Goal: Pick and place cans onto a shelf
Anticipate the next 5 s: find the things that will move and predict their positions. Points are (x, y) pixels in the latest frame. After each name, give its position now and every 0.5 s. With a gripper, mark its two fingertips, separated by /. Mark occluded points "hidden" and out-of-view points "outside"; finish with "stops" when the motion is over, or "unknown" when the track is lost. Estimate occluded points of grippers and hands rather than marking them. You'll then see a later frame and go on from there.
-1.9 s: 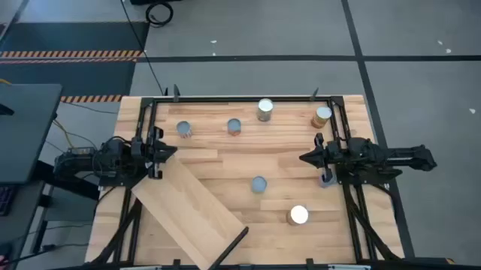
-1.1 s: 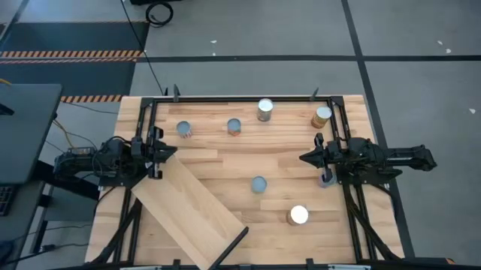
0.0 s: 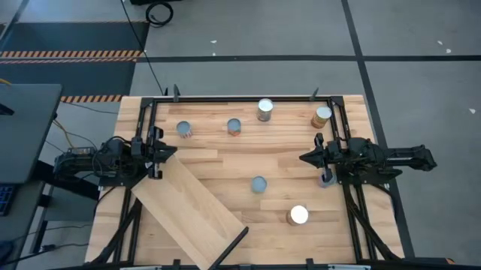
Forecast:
can with red and white label: (184, 130) (184, 130) (184, 130) (184, 130) (184, 130) (184, 130) (184, 130) (183, 133) (183, 138) (184, 142) (185, 146)
robot's left gripper: (177, 148)/(177, 150) (175, 147)/(176, 149) (184, 144)/(183, 145) (192, 133)/(193, 134) (179, 122)/(192, 124) (174, 121)/(190, 123) (176, 123)/(192, 125) (177, 127)/(193, 130) (180, 130)/(195, 135) (185, 141)/(191, 155) (190, 143)/(196, 156)

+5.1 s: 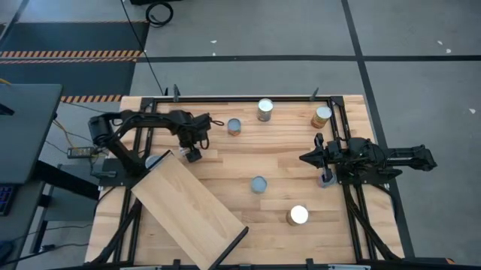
can with red and white label: (186, 147) (193, 137) (215, 161) (218, 187) (222, 214) (224, 228) stops
robot's left gripper: (189, 145)/(194, 157) (199, 136)/(205, 146) (224, 159)/(219, 174) (215, 220)/(201, 235) (230, 224)/(219, 240) (234, 224)/(224, 241) (236, 221)/(224, 241) (239, 212)/(228, 234) (258, 172)/(258, 191) stops

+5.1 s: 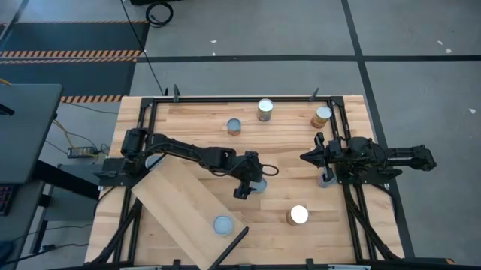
can with green label: (259, 185) (259, 185) (259, 183) (258, 179) (258, 174) (257, 168) (256, 163) (255, 160) (254, 157) (253, 156) (253, 152)
robot's left gripper: (260, 171)/(256, 188) (261, 175)/(254, 190) (263, 174)/(255, 189) (264, 172)/(254, 187) (262, 167)/(253, 182) (254, 158)/(254, 175) (253, 153)/(256, 169) (255, 153)/(257, 168) (253, 148)/(257, 163) (245, 149)/(250, 163) (248, 150)/(250, 160)

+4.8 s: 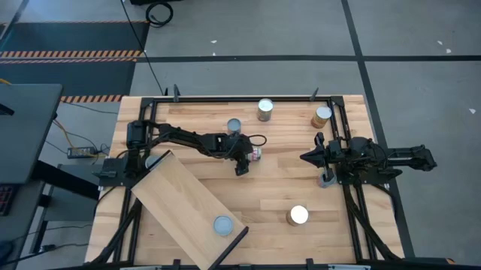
can with green label: (253, 154) (253, 149) (261, 146) (263, 146) (265, 147) (271, 149) (277, 152) (283, 154) (287, 157) (291, 159) (295, 160)
robot's left gripper: (247, 150)/(250, 161) (249, 151)/(250, 159) (258, 149)/(259, 153) (256, 150)/(257, 153) (256, 145)/(259, 153) (259, 144)/(263, 151) (265, 148)/(266, 150) (263, 147)/(263, 147) (256, 136)/(256, 137) (246, 135)/(246, 136) (237, 143)/(237, 143)
robot's right gripper: (300, 157)/(300, 156) (300, 157)/(300, 156) (300, 157)/(300, 156) (300, 157)/(300, 156) (300, 157)/(300, 156) (300, 156)/(300, 156) (300, 156)/(300, 155) (300, 156)/(300, 155) (304, 144)/(304, 143) (293, 155)/(293, 154) (291, 169)/(289, 164)

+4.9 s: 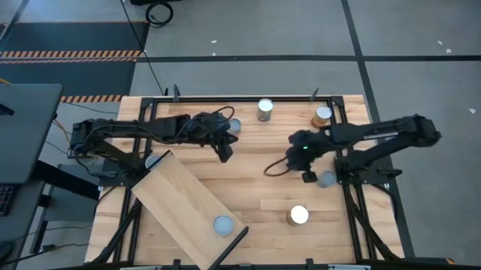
can with red and white label: (223, 225) (223, 225) (223, 225) (223, 225) (223, 225) (223, 225) (223, 225) (223, 225) (223, 225) (216, 229) (200, 240)
can with green label: (295, 160) hidden hidden hidden hidden hidden hidden (258, 170) (244, 189) (231, 210) (217, 227)
robot's left gripper: (237, 139)/(238, 140) (234, 154)/(234, 155) (233, 154)/(233, 155) (232, 154)/(232, 155) (231, 154)/(232, 155) (231, 154)/(232, 155) (231, 154)/(231, 154) (211, 157)/(211, 157) (196, 181)/(196, 182) (193, 188)/(193, 189) (194, 187)/(194, 187)
robot's right gripper: (288, 170)/(287, 167) (307, 171)/(298, 161) (311, 174)/(300, 165) (308, 178)/(298, 167) (312, 177)/(301, 164) (320, 181)/(310, 167) (314, 179)/(307, 167) (268, 177)/(263, 163) (236, 200)/(232, 183) (226, 224)/(222, 207) (212, 244)/(206, 226)

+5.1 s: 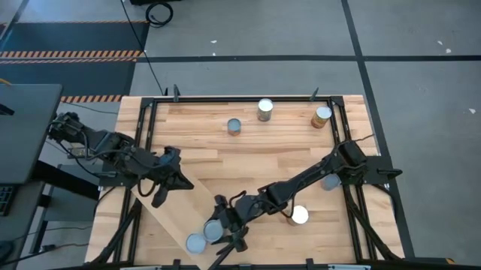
can with green label: (213, 230) (220, 224) (224, 224) stops
robot's left gripper: (193, 188)/(193, 188) (181, 207)/(181, 208) (175, 225)/(175, 226) (186, 238)/(185, 239) (189, 243)/(189, 243) (188, 227)/(187, 228) (204, 194)/(203, 201) (210, 177)/(210, 188) (211, 170)/(212, 181) (210, 175)/(210, 187) (204, 183)/(204, 194)
robot's right gripper: (211, 244)/(205, 227) (219, 237)/(213, 220) (220, 239)/(214, 219) (219, 237)/(212, 216) (227, 229)/(223, 208) (259, 225)/(262, 203) (296, 238)/(300, 218) (305, 231)/(305, 211) (298, 227)/(300, 204) (300, 226)/(302, 205) (298, 223)/(299, 205)

